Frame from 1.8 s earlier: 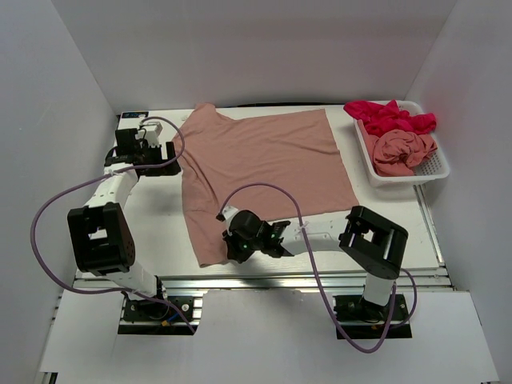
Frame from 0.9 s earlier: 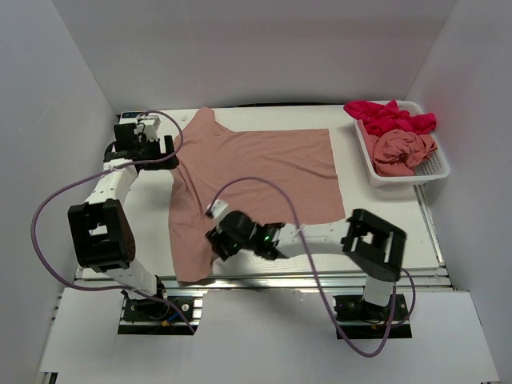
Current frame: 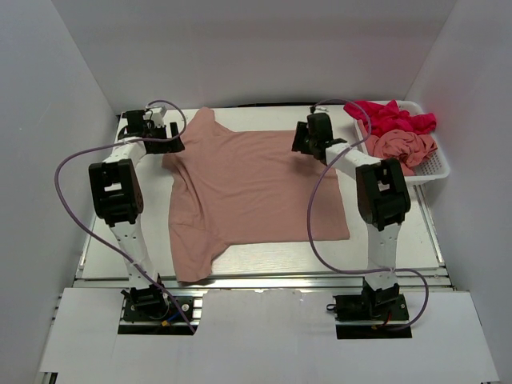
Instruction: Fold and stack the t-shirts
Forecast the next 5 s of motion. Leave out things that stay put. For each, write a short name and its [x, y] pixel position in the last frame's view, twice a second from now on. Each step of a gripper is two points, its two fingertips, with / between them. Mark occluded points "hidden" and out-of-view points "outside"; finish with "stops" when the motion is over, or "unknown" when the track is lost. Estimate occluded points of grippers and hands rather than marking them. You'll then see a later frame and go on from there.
dusty pink t-shirt: [246, 192] [246, 192] [246, 192] [237, 193] [231, 193] stops
robot's left gripper: [165, 149]/[184, 148] [171, 148]/[190, 149] [187, 205]/[203, 201] [177, 206]/[196, 202] [155, 207]/[175, 202] [148, 164]/[168, 159] [159, 165]/[177, 161] [158, 153]/[176, 149] [158, 147]/[177, 145] [154, 125]/[173, 124] [169, 128]/[186, 125]
robot's right gripper: [293, 146]/[305, 148] [292, 136]/[304, 137] [297, 137]/[309, 138] [298, 135]/[310, 136] [298, 126]/[311, 127] [297, 126]/[309, 128] [306, 128]/[319, 130] [312, 127]/[326, 129] [310, 131]/[322, 134] [289, 132]/[302, 133] [276, 125]/[289, 124]

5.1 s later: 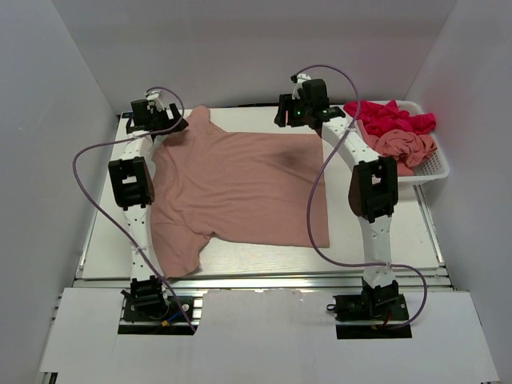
robot's left gripper: [172, 128]/[188, 124] [190, 123]/[193, 122] [186, 122]/[186, 122] [178, 97]/[189, 98] [177, 104]/[197, 109] [147, 120]/[167, 119] [157, 124]/[174, 122] [166, 127]/[181, 124] [169, 127]/[183, 124] [173, 123]/[186, 119] [176, 125]/[188, 122]
robot's right gripper: [276, 121]/[289, 120] [273, 141]/[285, 139] [266, 151]/[277, 149] [256, 163]/[268, 160] [260, 155]/[272, 151] [268, 151]/[281, 148] [274, 143]/[286, 141] [316, 134]/[329, 135] [313, 132]/[325, 133] [310, 131]/[321, 133] [307, 132]/[313, 133]

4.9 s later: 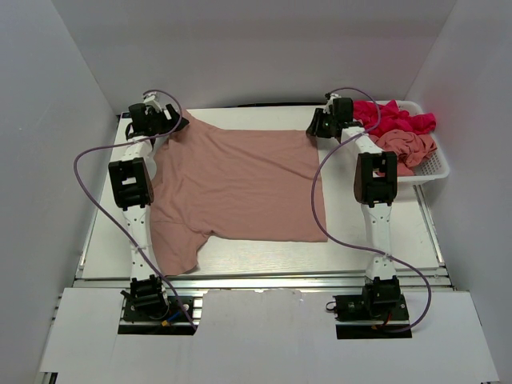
dusty pink t-shirt: [227, 187] [226, 185] [219, 176] [214, 163] [209, 115] [209, 107] [213, 131] [210, 158] [208, 179] [228, 185] [227, 193]
robot's left gripper: [176, 125]/[188, 122] [178, 126]/[183, 125] [154, 112]/[154, 112] [148, 99]/[148, 99] [101, 36]/[101, 36] [77, 35]/[77, 35] [76, 41]/[76, 41] [63, 54]/[63, 54] [69, 70]/[69, 70] [129, 118]/[129, 118] [161, 134]/[161, 134]
robot's right gripper: [307, 132]/[314, 133] [309, 134]/[309, 134] [312, 123]/[312, 123] [313, 115]/[313, 115] [347, 53]/[347, 53] [366, 53]/[366, 53] [375, 61]/[375, 61] [396, 79]/[396, 79] [392, 85]/[392, 85] [349, 104]/[349, 104] [314, 120]/[314, 120]

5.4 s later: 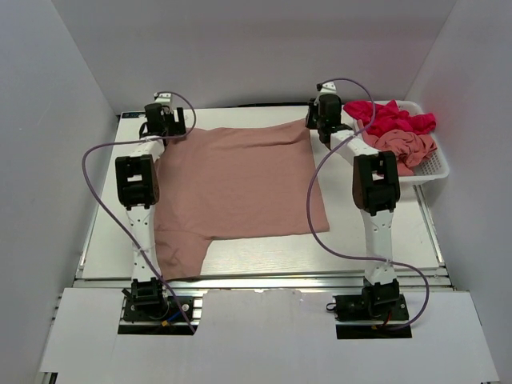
dusty pink t-shirt: [228, 191] [228, 191] [228, 191] [228, 191] [228, 191] [228, 191] [228, 191] [228, 191] [219, 187] stops
robot's left gripper: [162, 125]/[181, 125] [137, 108]/[161, 107] [126, 137]/[149, 135] [129, 162]/[146, 157] [140, 162]/[152, 159] [146, 162]/[150, 161] [147, 161]/[151, 160] [148, 159]/[148, 159] [138, 150]/[138, 150] [139, 157]/[140, 157] [139, 155]/[140, 155]
robot's right gripper: [308, 117]/[312, 117] [305, 110]/[325, 110] [303, 132]/[323, 133] [291, 151]/[309, 151] [289, 156]/[308, 155] [291, 155]/[310, 155] [291, 156]/[310, 155] [291, 157]/[309, 156] [284, 160]/[302, 159] [284, 165]/[301, 164] [290, 154]/[307, 155]

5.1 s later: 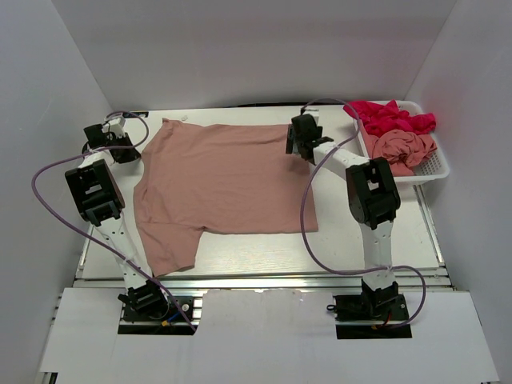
robot's left gripper: [139, 155]/[140, 155] [135, 155]/[148, 152] [142, 154]/[150, 152] [144, 153]/[150, 152] [145, 154]/[148, 153] [146, 154]/[148, 154] [148, 155]/[148, 155] [145, 154]/[145, 154] [139, 152]/[139, 152] [131, 150]/[142, 148] [116, 152]/[135, 149]
robot's right gripper: [293, 148]/[310, 149] [299, 136]/[316, 137] [303, 133]/[319, 135] [302, 135]/[316, 137] [294, 131]/[306, 132] [296, 131]/[302, 132] [300, 132]/[300, 132] [301, 132]/[301, 132] [308, 131]/[308, 131] [308, 131]/[308, 131] [310, 127]/[319, 127]

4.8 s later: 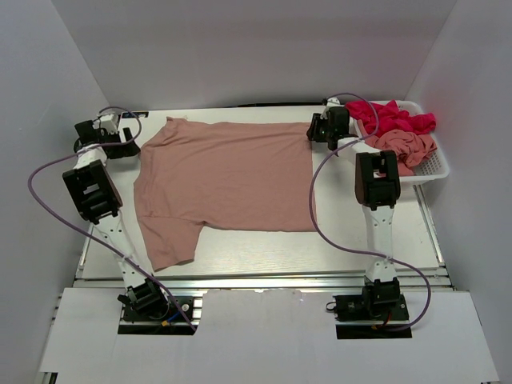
robot's left gripper: [120, 152]/[139, 150] [112, 130]/[131, 126] [150, 125]/[164, 121] [164, 120]/[175, 117] [181, 122]/[181, 122] [169, 113]/[169, 113] [167, 117]/[170, 117] [168, 133]/[175, 135] [165, 122]/[171, 123] [170, 137]/[176, 137] [169, 135]/[178, 134]
robot's right gripper: [308, 132]/[316, 133] [303, 112]/[311, 112] [284, 126]/[292, 125] [273, 139]/[281, 136] [276, 150]/[282, 148] [258, 169]/[263, 167] [257, 169]/[261, 168] [262, 162]/[266, 160] [280, 132]/[285, 131] [279, 140]/[284, 139] [280, 138]/[286, 136]

